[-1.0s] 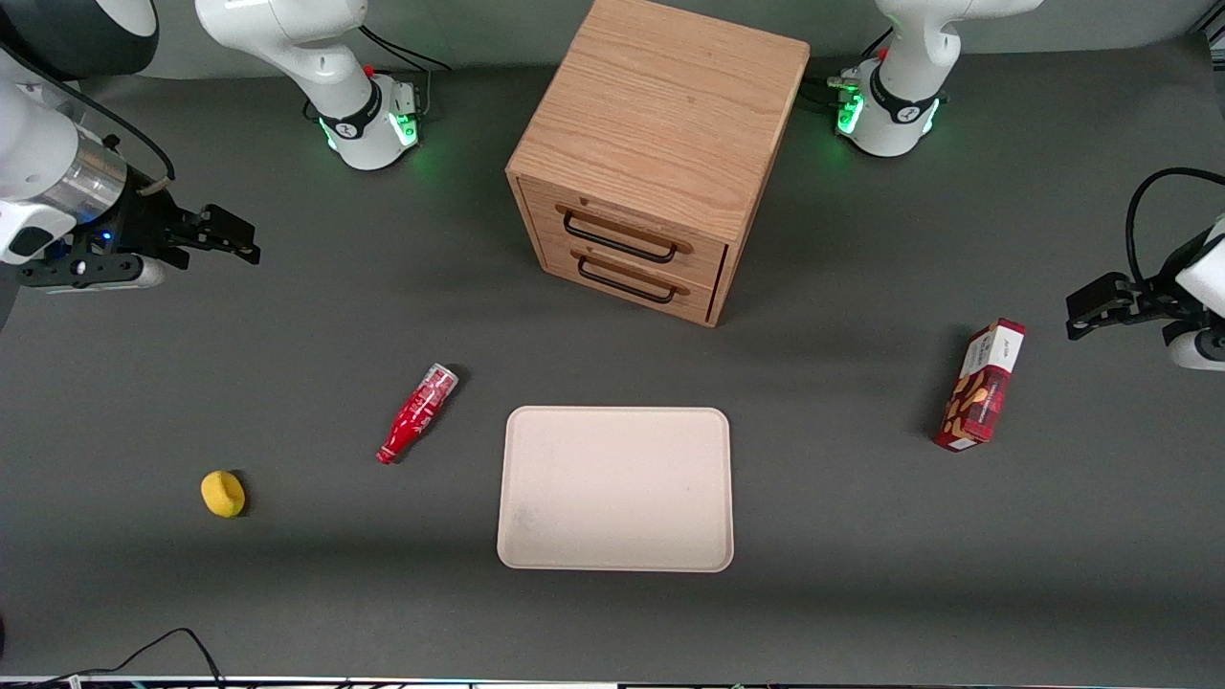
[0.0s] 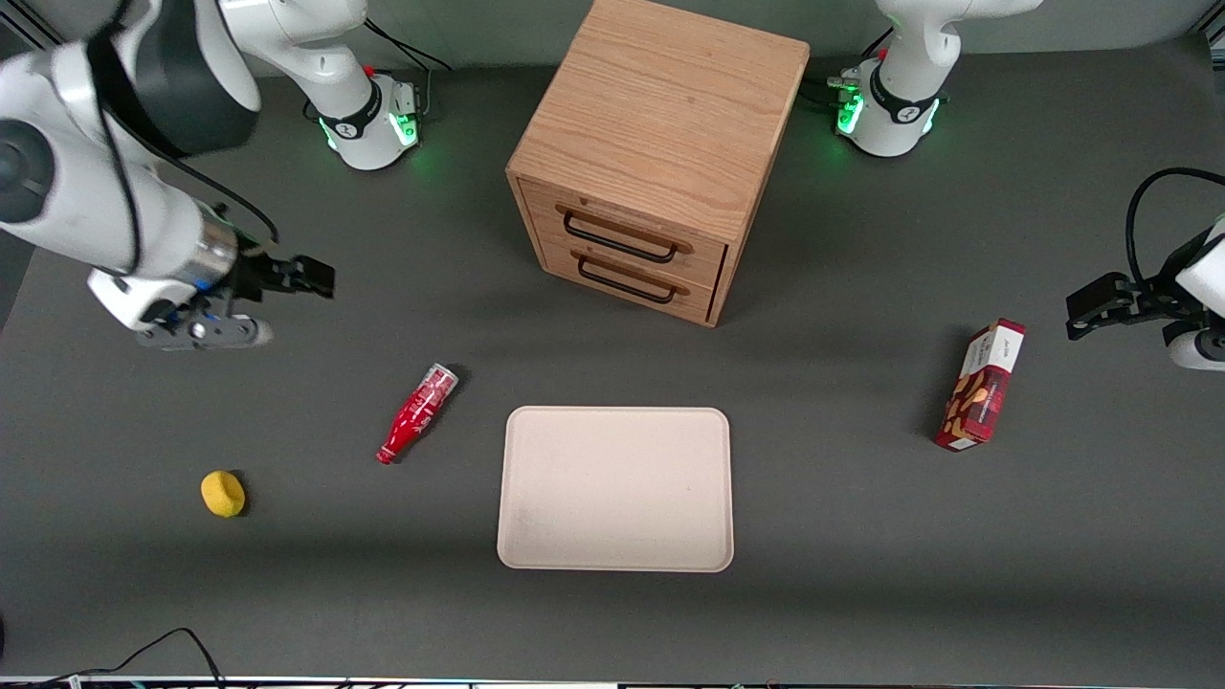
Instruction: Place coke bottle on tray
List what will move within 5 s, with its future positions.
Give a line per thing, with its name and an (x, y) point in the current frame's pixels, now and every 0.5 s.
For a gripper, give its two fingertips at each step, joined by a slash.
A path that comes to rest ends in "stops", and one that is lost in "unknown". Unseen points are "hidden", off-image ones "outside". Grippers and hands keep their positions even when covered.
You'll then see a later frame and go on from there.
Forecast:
red coke bottle: (417, 413) (417, 413) (417, 413) (417, 413) (414, 414) (413, 415) (417, 414) (421, 412) (468, 439) (521, 477) (527, 484)
gripper: (265, 296)/(330, 293) (349, 361)/(403, 375) (391, 388)/(435, 410) (400, 394)/(442, 417) (409, 399)/(440, 416) (389, 396)/(415, 410) (316, 338)/(348, 356) (319, 347)/(354, 362) (472, 431)/(505, 437) (505, 468)/(535, 467) (514, 478)/(544, 476)

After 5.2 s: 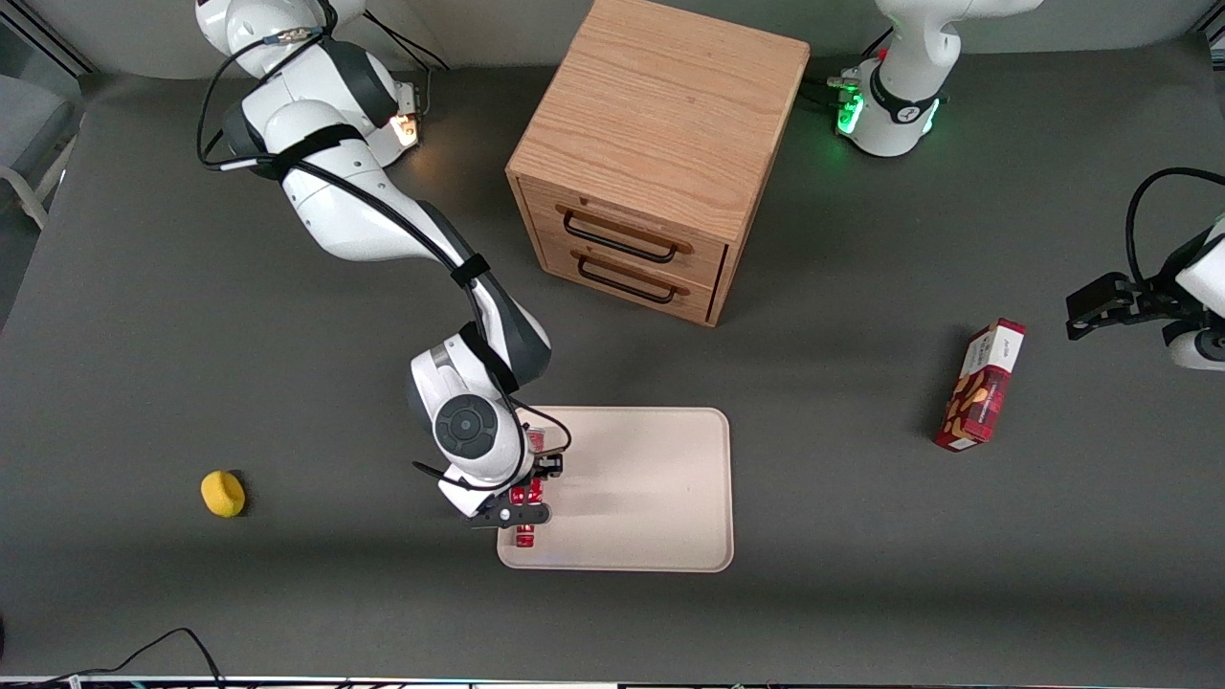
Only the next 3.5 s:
gripper: (514, 478)/(544, 476) (508, 479)/(547, 476) (500, 479)/(552, 475) (500, 479)/(552, 475) (476, 456)/(533, 453) (410, 369)/(474, 365) (252, 286)/(320, 277) (206, 267)/(272, 259)

